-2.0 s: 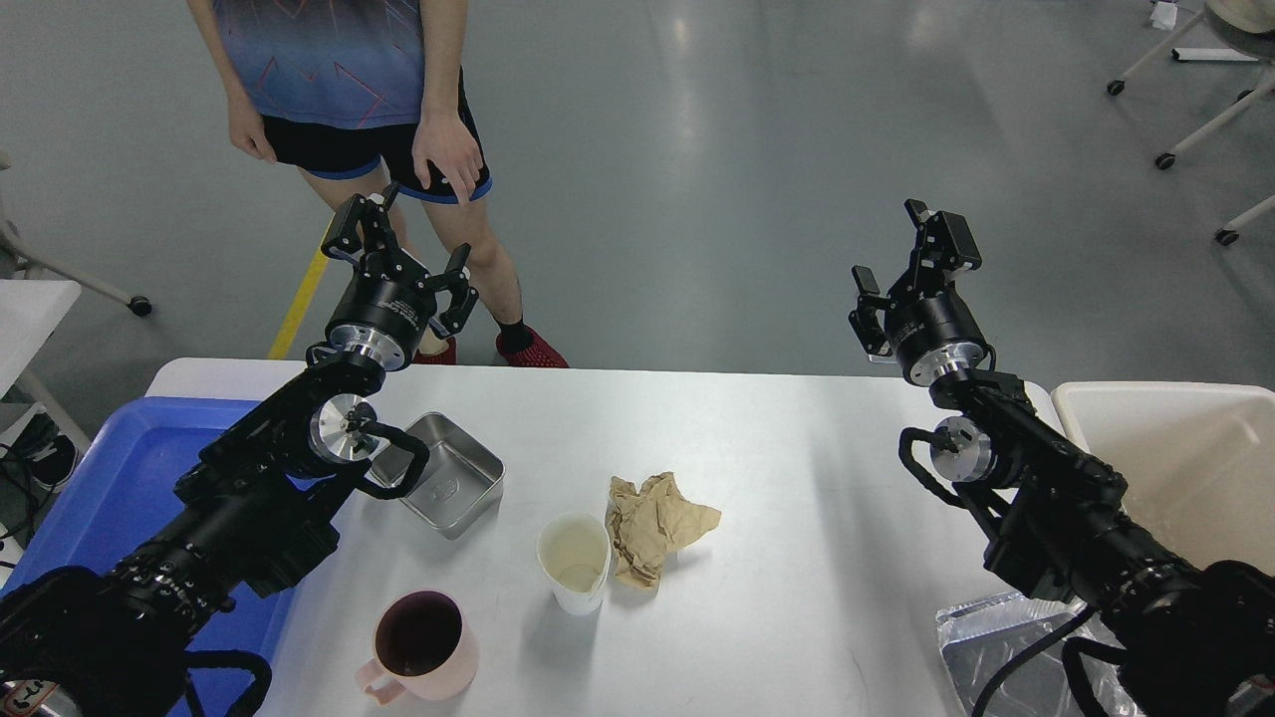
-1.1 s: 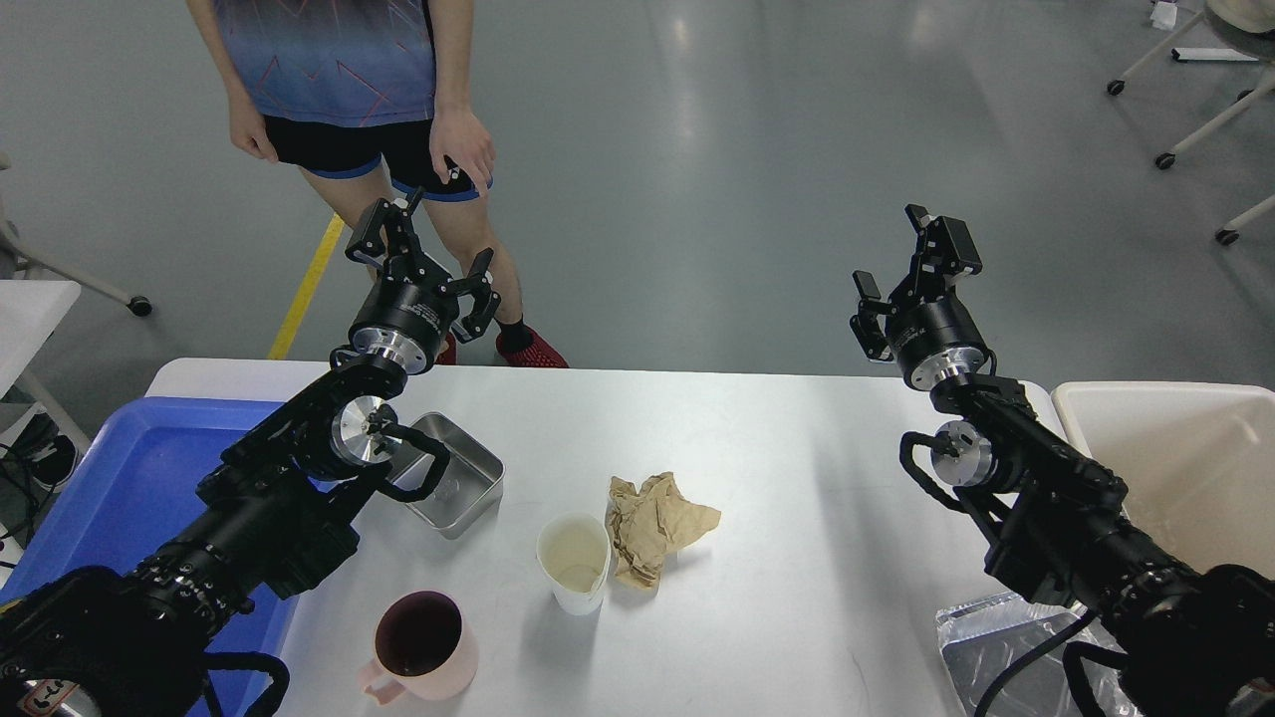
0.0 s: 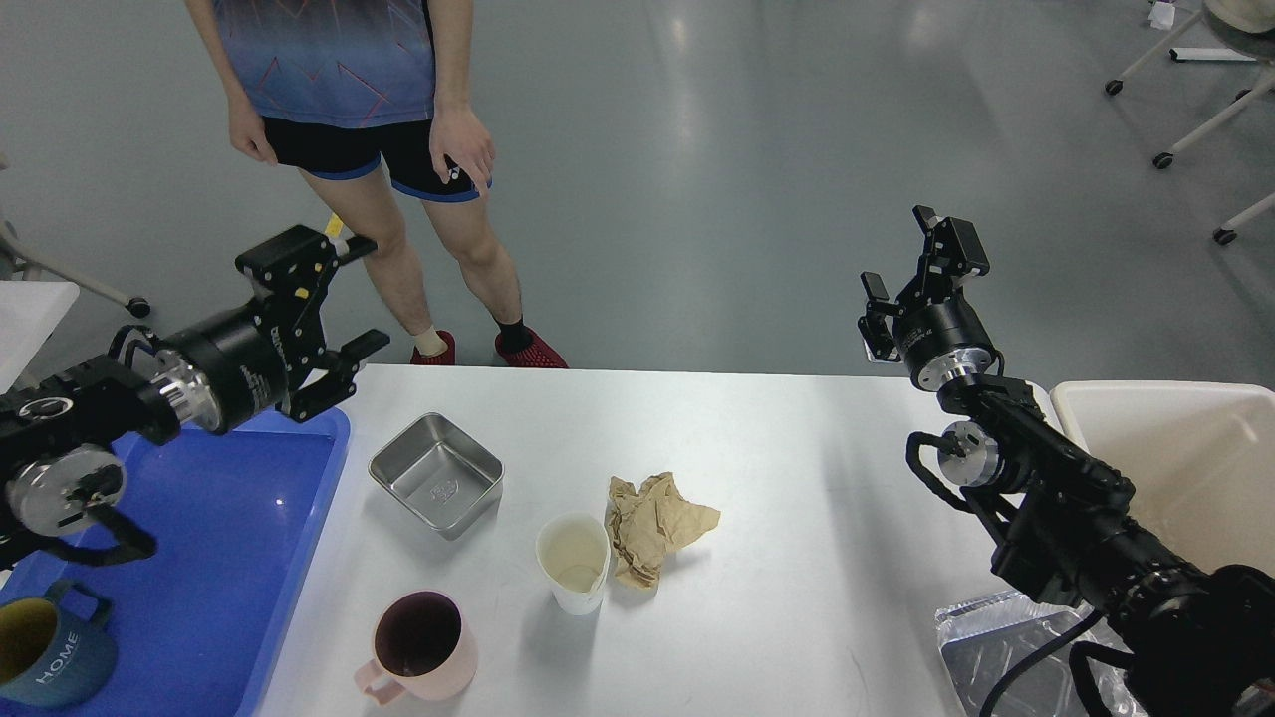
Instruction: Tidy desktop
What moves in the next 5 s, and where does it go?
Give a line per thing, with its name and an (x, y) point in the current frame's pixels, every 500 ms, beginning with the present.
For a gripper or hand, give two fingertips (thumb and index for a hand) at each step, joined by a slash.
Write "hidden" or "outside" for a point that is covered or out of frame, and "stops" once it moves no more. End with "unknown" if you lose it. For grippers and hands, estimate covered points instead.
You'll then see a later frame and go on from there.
pink mug: (420, 645) (420, 645) (420, 645) (420, 645) (420, 645) (420, 645) (420, 645) (420, 645) (422, 647) (429, 644) (445, 633)
hand on the left: (269, 147)/(273, 163) (271, 149)/(275, 165) (275, 145)/(279, 161) (265, 147)/(271, 163) (259, 147)/(265, 163) (251, 147)/(257, 163) (249, 159)/(253, 181) (278, 163)/(288, 191) outside (317, 149)/(323, 177) (380, 123)/(386, 143)
hand on the right: (444, 181)/(480, 195) (442, 181)/(478, 197) (464, 170)/(500, 182) (444, 175)/(480, 189) outside outside (301, 84)/(297, 102) (449, 149)/(467, 157) (460, 144)/(476, 152) (443, 122)/(456, 138) (410, 82)/(420, 110)
robot's left gripper: (376, 237)/(389, 320) (288, 410)/(250, 488) (194, 496)/(129, 563) (333, 531)/(270, 586) (389, 590)/(321, 626) (408, 602)/(345, 633) (440, 589)/(380, 616) (439, 598)/(380, 624) (444, 606)/(388, 631) (424, 628)/(389, 643) (426, 628)/(416, 632)
robot's right gripper: (915, 203)/(868, 263) (915, 207)/(868, 267) (915, 209)/(868, 269) (916, 216)/(869, 276) (918, 219)/(872, 278) (929, 219)/(883, 279) (936, 217)/(890, 278) (945, 222)/(900, 282) (946, 221)/(900, 281) (951, 228)/(906, 288) (954, 233)/(909, 293)

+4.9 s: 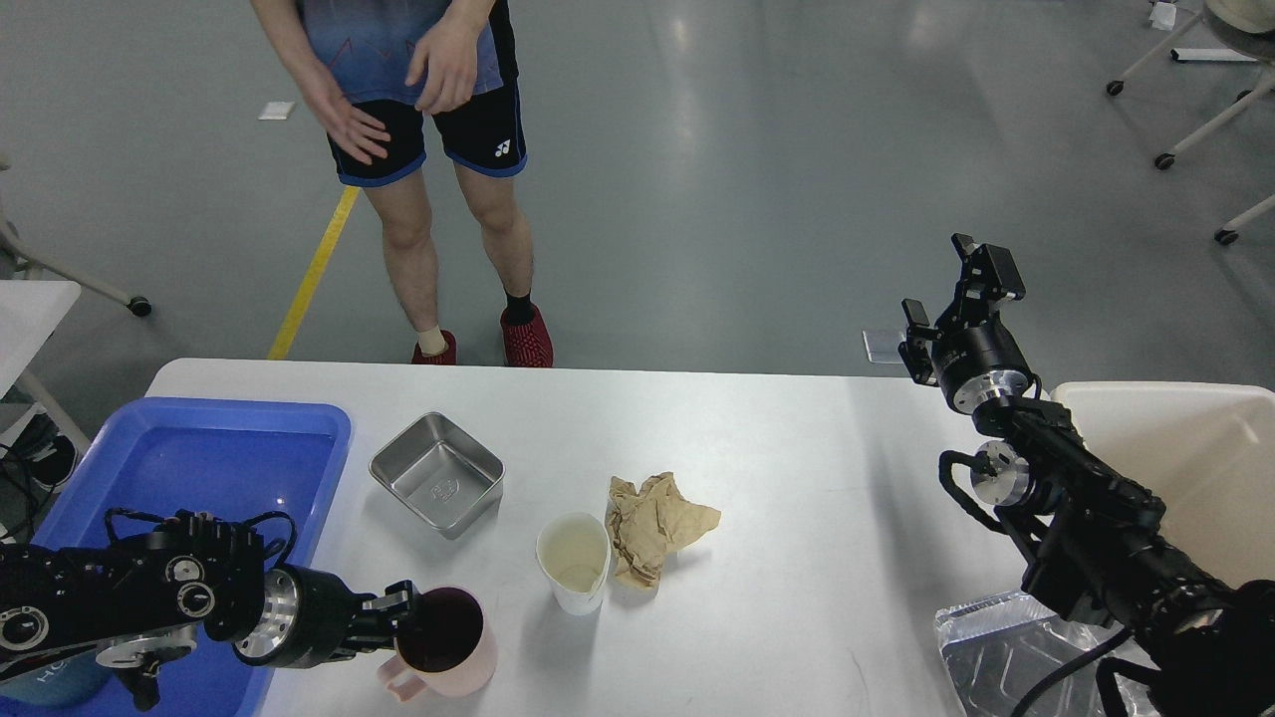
pink mug: (440, 641) (456, 612) (317, 529) (147, 538) (181, 584) (165, 627) (186, 633) stops
robot's left gripper: (426, 628)/(411, 634) (414, 619)/(414, 620) (303, 528)/(303, 528) (57, 541)/(57, 541) (136, 600)/(134, 601) (106, 644)/(104, 646) (131, 651)/(125, 654) (136, 664)/(108, 681) (177, 560)/(102, 613) (148, 485)/(70, 543) (124, 366)/(51, 423)

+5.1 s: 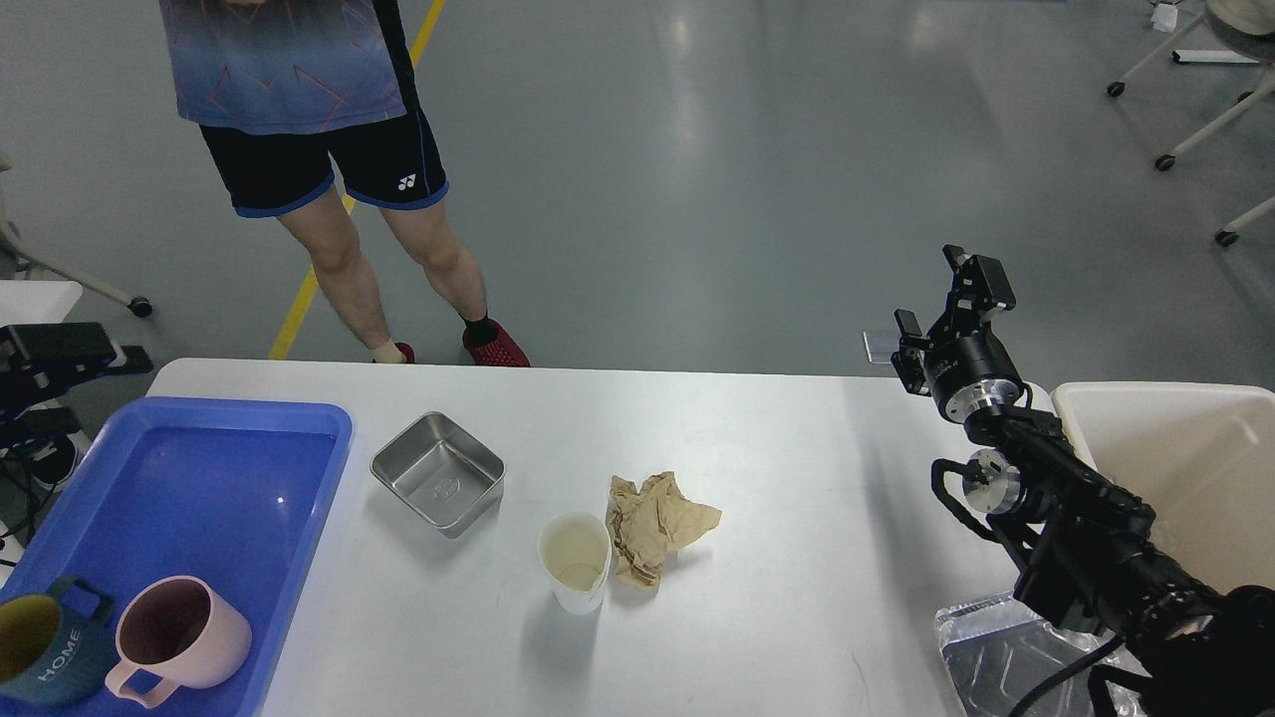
small steel container: (436, 474) (436, 474) (436, 474) (436, 474) (436, 474) (430, 478) (345, 383) (157, 362) (91, 329) (135, 402) (196, 456)
hand on the left: outside (235, 4)/(247, 18) (237, 6)/(247, 22) (244, 4)/(256, 17) (251, 2)/(263, 12) outside (235, 4)/(257, 20) (243, 8)/(264, 24) (257, 10)/(277, 26) (261, 10)/(281, 26) (216, 12)/(245, 38)
hand on the right: outside outside outside outside outside outside (259, 4)/(243, 18) (271, 5)/(253, 19) (286, 6)/(266, 20) (289, 6)/(269, 20) (230, 2)/(205, 15)
robot's left gripper: (151, 358)/(82, 414) (354, 421)/(295, 470) (403, 461)/(349, 506) (445, 484)/(396, 527) (421, 515)/(417, 518) (410, 522)/(410, 522) (314, 427)/(314, 427) (89, 424)/(89, 424) (57, 390)/(57, 390) (111, 456)/(110, 457) (190, 510)/(188, 513)

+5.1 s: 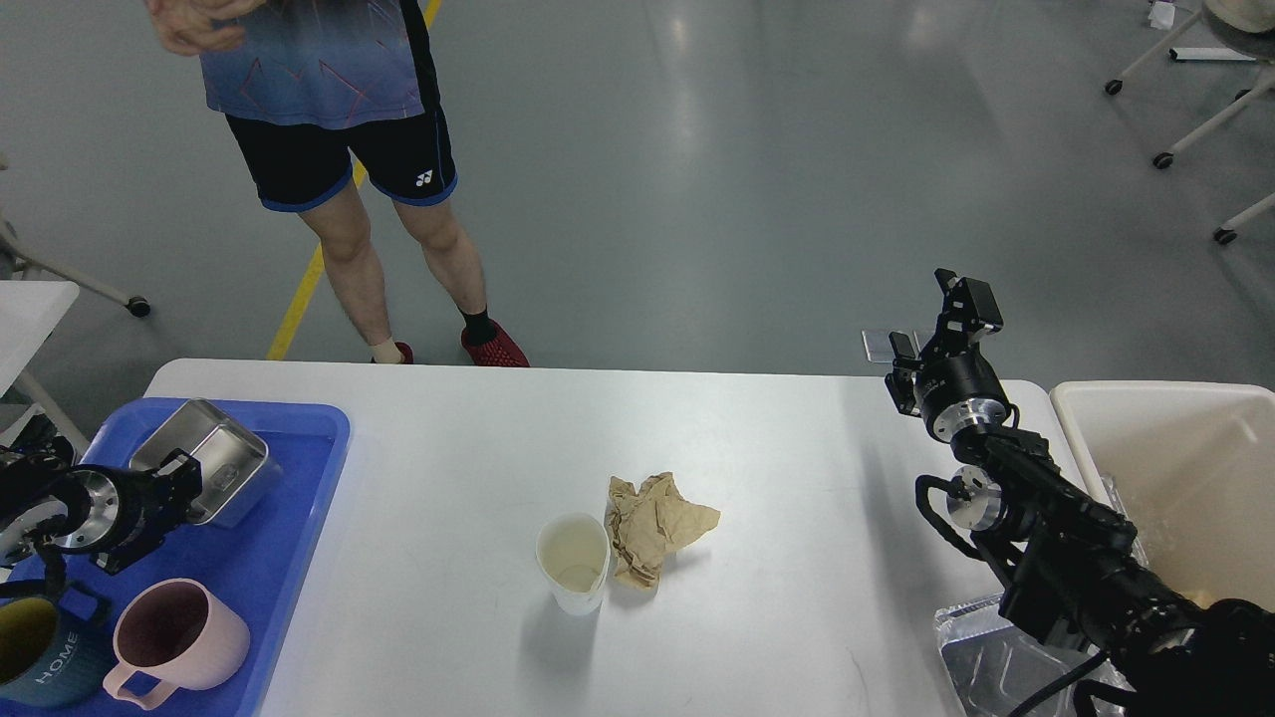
small steel container: (203, 462) (230, 478) (225, 478) (223, 476) (223, 476) hidden hidden (223, 476) stops
hand on the left: (211, 12)/(241, 40) (50, 1)/(66, 12) (64, 7)/(91, 30) (114, 18)/(145, 48) outside outside outside outside outside outside outside
hand on the right: (223, 2)/(197, 14) outside outside (153, 10)/(135, 40) outside outside outside outside outside outside outside
robot's left gripper: (193, 513)/(190, 518) (195, 482)/(151, 542) (244, 392)/(197, 452) (275, 296)/(223, 354) (290, 222)/(257, 285) (379, 185)/(389, 267) (363, 179)/(420, 245) (408, 253)/(460, 311) (449, 269)/(493, 330) (469, 266)/(515, 327) (479, 271)/(524, 332)
robot's right gripper: (939, 267)/(897, 325) (939, 267)/(897, 325) (939, 264)/(898, 322) (938, 264)/(896, 322) (936, 261)/(895, 320) (936, 264)/(894, 322) (937, 258)/(895, 317) (950, 250)/(909, 309) (954, 254)/(948, 324) (1073, 363)/(1104, 436) (1269, 447)/outside

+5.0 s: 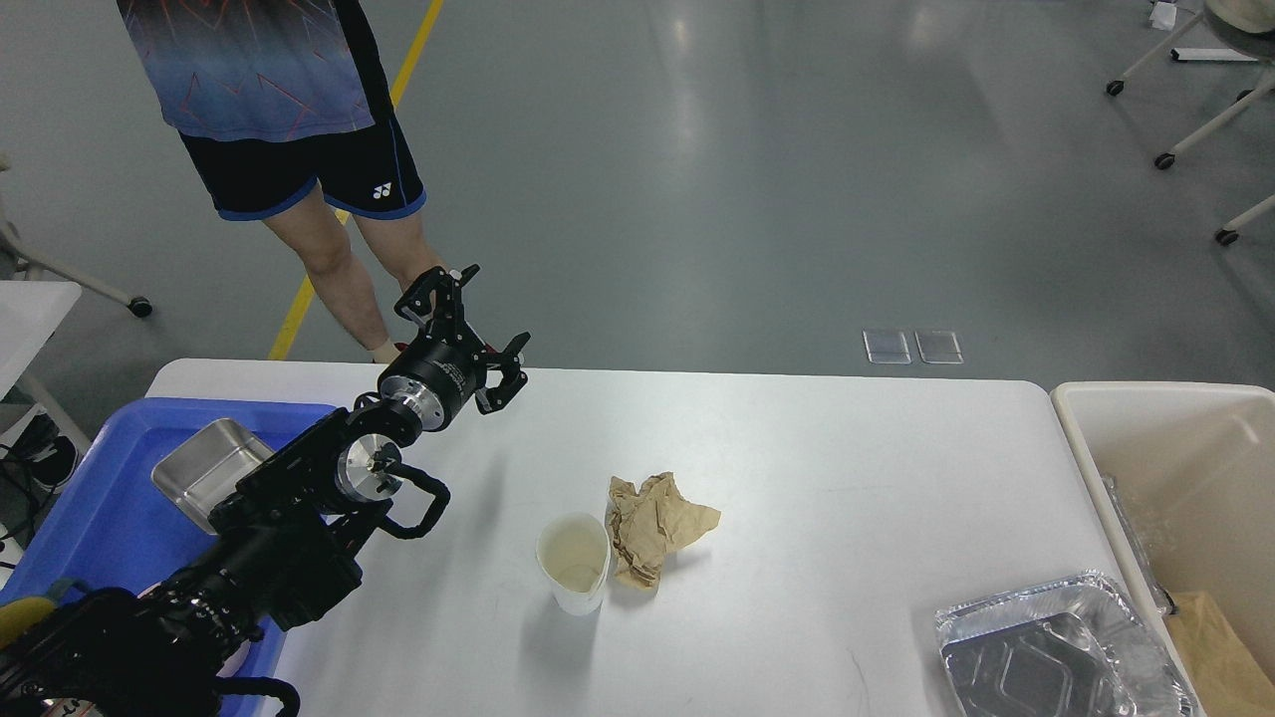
aluminium foil tray: (1062, 657) (1062, 657) (1062, 657) (1062, 657) (1060, 657) (1017, 655) (989, 636) (959, 561) (931, 437) (884, 360) (788, 357)
hand on the left: outside outside outside (317, 16)/(339, 49) (392, 12)/(412, 42) (382, 24)/(408, 58) (315, 27)/(343, 65) (253, 34)/(281, 75) (192, 40)/(218, 87) (158, 37)/(177, 82) (197, 18)/(223, 38)
hand on the right: outside outside outside (323, 2)/(310, 12) (400, 4)/(390, 16) (392, 6)/(378, 18) (320, 8)/(304, 20) (262, 12)/(245, 27) (207, 16)/(189, 35) (175, 13)/(159, 33) (207, 6)/(191, 20)
robot's left gripper: (479, 271)/(524, 332) (487, 283)/(532, 343) (485, 298)/(529, 358) (484, 303)/(527, 363) (481, 307)/(524, 367) (479, 315)/(522, 375) (478, 316)/(521, 376) (475, 320)/(517, 379) (475, 322)/(517, 381) (470, 331)/(513, 390) (469, 331)/(511, 390)
robot's right gripper: (1270, 448)/outside (1214, 527)/outside (1130, 582)/(1214, 613) (1104, 623)/(1186, 649) (1083, 639)/(1139, 659) (1078, 648)/(1079, 648) (1051, 649)/(1051, 649) (1030, 569)/(1030, 569) (1010, 417)/(1010, 417) (963, 378)/(963, 378) (851, 367)/(851, 367)

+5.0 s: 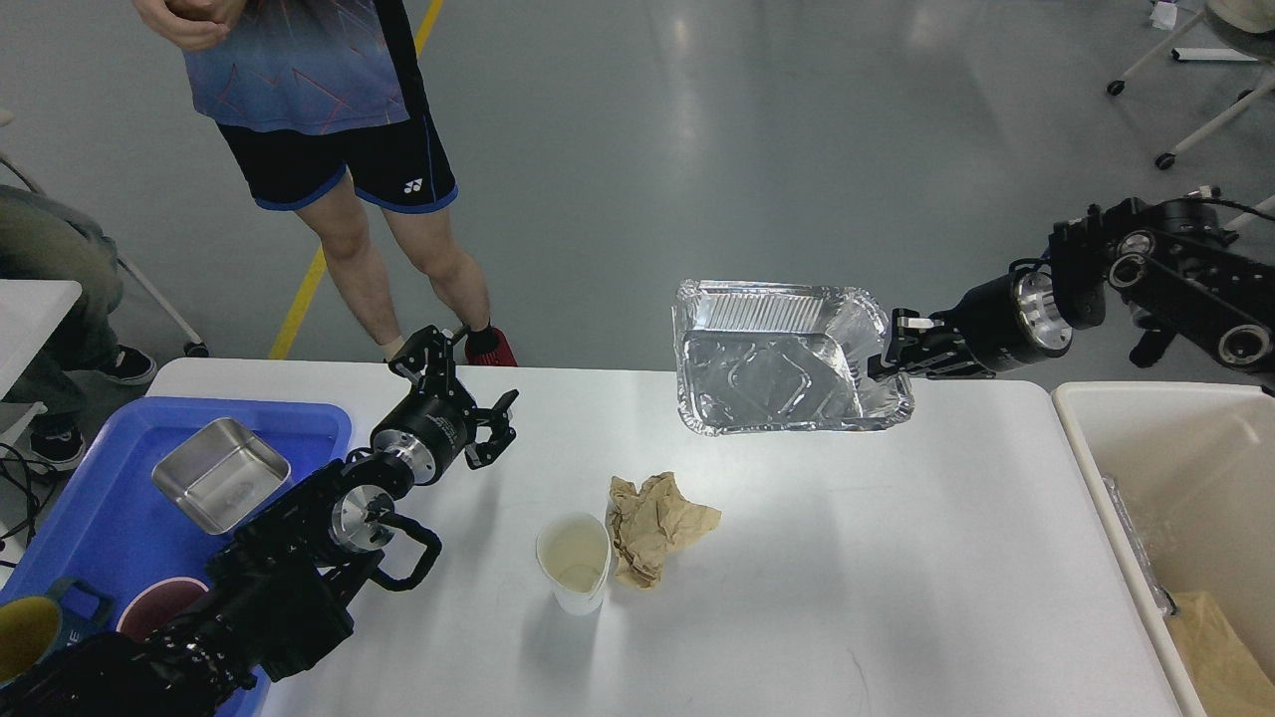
aluminium foil tray: (789, 356) (773, 358) (779, 368) (783, 375) (785, 386) (793, 382) (794, 380) (793, 380) (797, 380) (797, 380) (805, 388)
hand on the left: (195, 18)/(221, 38) (225, 20)/(255, 46) (272, 18)/(296, 38) (264, 18)/(283, 42) (171, 20)/(135, 44) (146, 24)/(102, 54) (137, 25)/(92, 55) (134, 21)/(102, 47) (159, 17)/(152, 42) (165, 33)/(148, 66) (161, 36)/(141, 70)
hand on the right: (205, 6)/(189, 20) (239, 6)/(221, 18) (284, 14)/(266, 30) (286, 18)/(270, 40) (233, 10)/(213, 36) (209, 8)/(191, 32) (201, 9)/(187, 33) (186, 10)/(175, 36) (228, 11)/(224, 37) stops
robot's left gripper: (469, 331)/(512, 390) (471, 332)/(513, 392) (487, 349)/(525, 411) (542, 371)/(560, 439) (454, 384)/(442, 452) (367, 476)/(320, 532) (329, 460)/(279, 512) (485, 502)/(430, 537) (511, 515)/(456, 547) (545, 530)/(489, 560) (558, 549)/(507, 577)
robot's right gripper: (856, 367)/(856, 367) (844, 372)/(844, 372) (851, 389)/(851, 389) (856, 400)/(856, 400) (856, 410)/(856, 410) (864, 410)/(864, 410) (862, 408)/(862, 408) (863, 406)/(863, 406) (867, 409)/(867, 409) (866, 409)/(866, 409) (874, 419)/(874, 419)

